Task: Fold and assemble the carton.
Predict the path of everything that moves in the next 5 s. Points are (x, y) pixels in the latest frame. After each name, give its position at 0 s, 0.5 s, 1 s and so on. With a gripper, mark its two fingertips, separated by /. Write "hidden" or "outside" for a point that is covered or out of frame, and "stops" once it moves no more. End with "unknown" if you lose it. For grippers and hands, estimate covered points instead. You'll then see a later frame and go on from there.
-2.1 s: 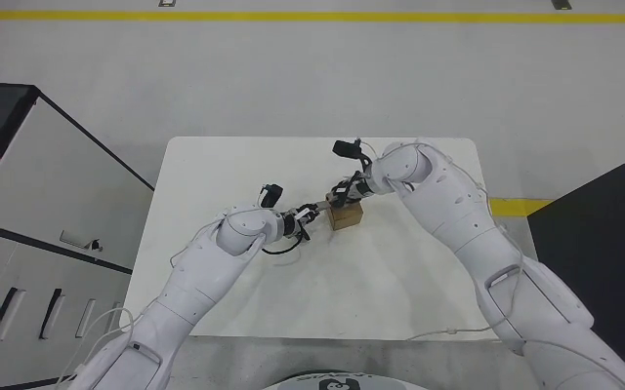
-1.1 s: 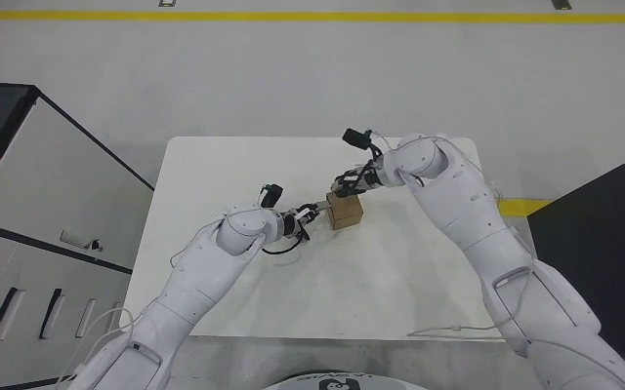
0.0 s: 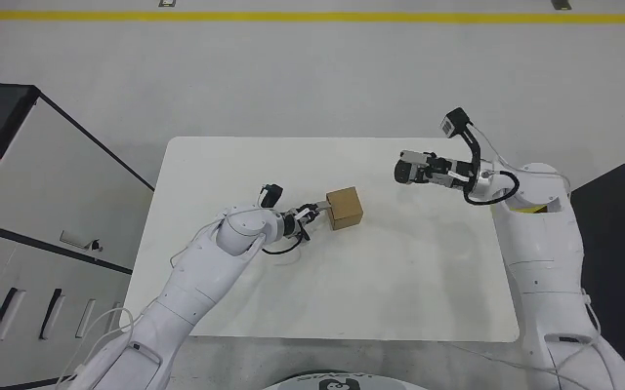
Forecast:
robot's left gripper: (304, 234)/(331, 202) (301, 240)/(317, 196) (313, 252)/(317, 201) (321, 245)/(321, 193) (319, 246)/(320, 194) (317, 235)/(327, 189) (306, 209)/(324, 184) (305, 198)/(327, 198) (295, 190)/(324, 213) (302, 191)/(326, 227) (314, 185)/(330, 234)
robot's right gripper: (400, 156)/(396, 173) (420, 150)/(403, 172) stops

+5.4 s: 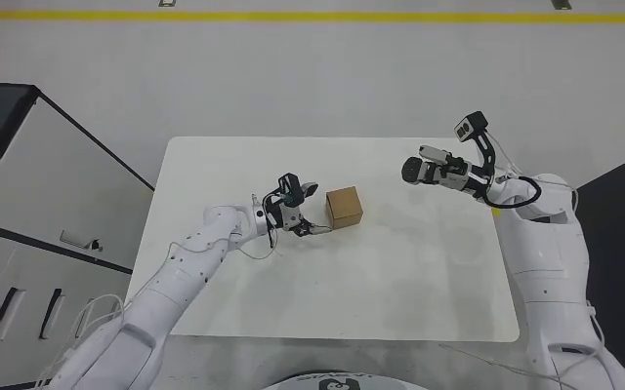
brown cardboard carton: (345, 209) (345, 209) (345, 209) (345, 209) (345, 209) (345, 209) (346, 208) (346, 205) (338, 192) (340, 194) (323, 165)
robot's left gripper: (315, 183)/(331, 233) (317, 188)/(331, 237) (320, 184)/(337, 232) (323, 182)/(340, 229) (327, 183)/(345, 230) (329, 187)/(345, 227) (329, 190)/(345, 229) (335, 196)/(345, 220) (327, 178)/(334, 204) (329, 179)/(334, 207) (312, 150)/(320, 180)

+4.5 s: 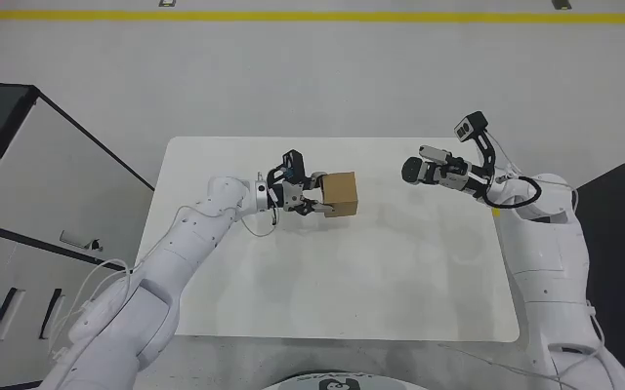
brown cardboard carton: (340, 194) (323, 165) (322, 170) (296, 155) (280, 168) (284, 170) (300, 165) (302, 163) (295, 161) (300, 173) (308, 189)
robot's left gripper: (329, 179)/(334, 207) (312, 150)/(320, 180) (308, 153)/(315, 187) (279, 132)/(289, 170) (262, 149)/(269, 198) (262, 149)/(269, 198) (283, 134)/(287, 194) (289, 132)/(293, 196) (277, 129)/(275, 197) (281, 189)/(244, 273) (288, 170)/(267, 233)

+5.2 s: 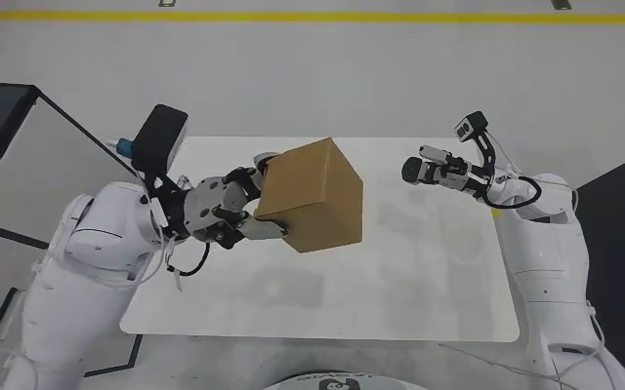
brown cardboard carton: (311, 195) (297, 172) (283, 149) (270, 127) (264, 120) (258, 114) (261, 112) (282, 126) (293, 141) (301, 157) (306, 169)
robot's left gripper: (296, 169)/(289, 225) (272, 146)/(254, 190) (271, 135)/(243, 156) (272, 138)/(234, 136) (278, 138)/(215, 109) (265, 134)/(199, 107) (275, 142)/(210, 114) (287, 147)/(256, 141) (280, 144)/(283, 168) (277, 135)/(280, 172) (281, 140)/(294, 205)

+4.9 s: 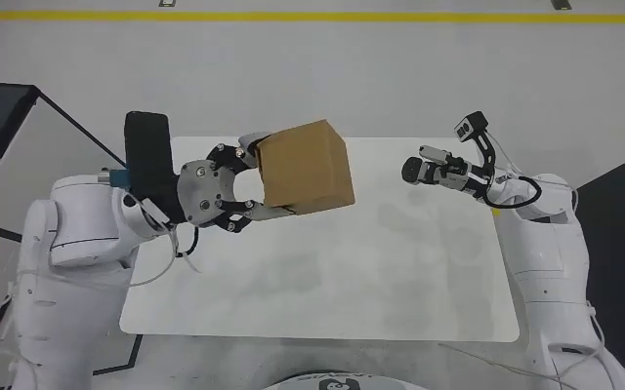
brown cardboard carton: (305, 168) (310, 175) (313, 162) (304, 159) (293, 161) (283, 164) (276, 178) (273, 191) (287, 204) (289, 204) (254, 160)
robot's left gripper: (283, 142)/(295, 205) (282, 135)/(296, 206) (298, 138)/(307, 193) (290, 151)/(300, 189) (270, 162)/(276, 167) (269, 176)/(274, 168) (257, 216)/(261, 174) (256, 228)/(260, 173) (280, 256)/(285, 188) (271, 260)/(279, 188) (237, 211)/(260, 162)

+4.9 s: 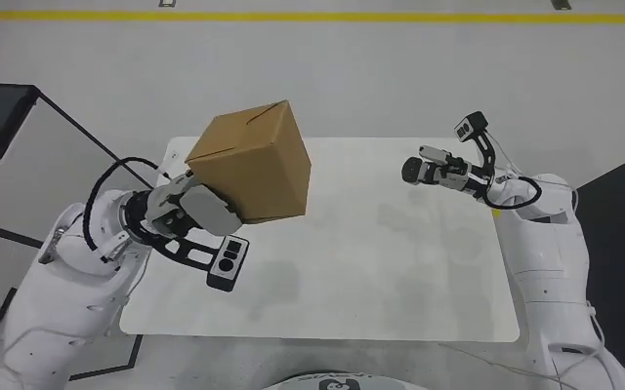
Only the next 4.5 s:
brown cardboard carton: (253, 164) (259, 147) (245, 130) (255, 134) (255, 137) (259, 145) (263, 153) (267, 159) (267, 162) (264, 157)
robot's left gripper: (235, 207)/(258, 159) (236, 174)/(264, 153) (219, 157)/(255, 147) (236, 160)/(265, 161) (228, 147)/(262, 162) (239, 129)/(270, 167) (233, 124)/(269, 164) (241, 154)/(271, 196) (240, 153)/(268, 191) (240, 151)/(257, 178)

